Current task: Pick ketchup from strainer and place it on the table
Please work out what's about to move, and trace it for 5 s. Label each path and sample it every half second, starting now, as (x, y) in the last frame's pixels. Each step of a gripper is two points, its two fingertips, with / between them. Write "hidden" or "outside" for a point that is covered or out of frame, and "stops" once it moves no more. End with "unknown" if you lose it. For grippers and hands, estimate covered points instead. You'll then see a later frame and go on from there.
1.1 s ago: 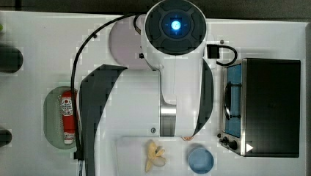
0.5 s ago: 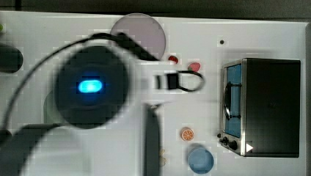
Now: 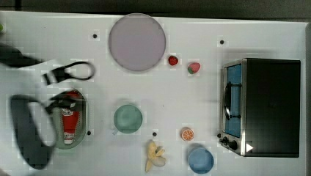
red ketchup bottle: (70, 116) (70, 116) (70, 116) (70, 116) (70, 116) (68, 115) (52, 107) (59, 84) (113, 70) (165, 64) hidden
gripper: (78, 102)/(48, 92) (47, 117)/(18, 115) (58, 115)/(33, 116) (74, 119)/(52, 119) (77, 115)/(59, 114) (74, 115)/(59, 113) (47, 110)/(30, 106) (51, 89)/(33, 82) (123, 65)/(108, 56) (182, 67)/(167, 59) (177, 74)/(162, 67)

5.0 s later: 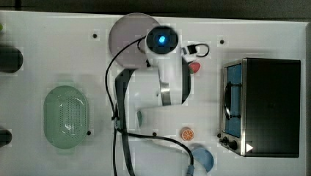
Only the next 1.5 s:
gripper: (175, 76)/(161, 69) (165, 96)/(151, 90) (168, 107)/(151, 99) (177, 80)/(157, 70)

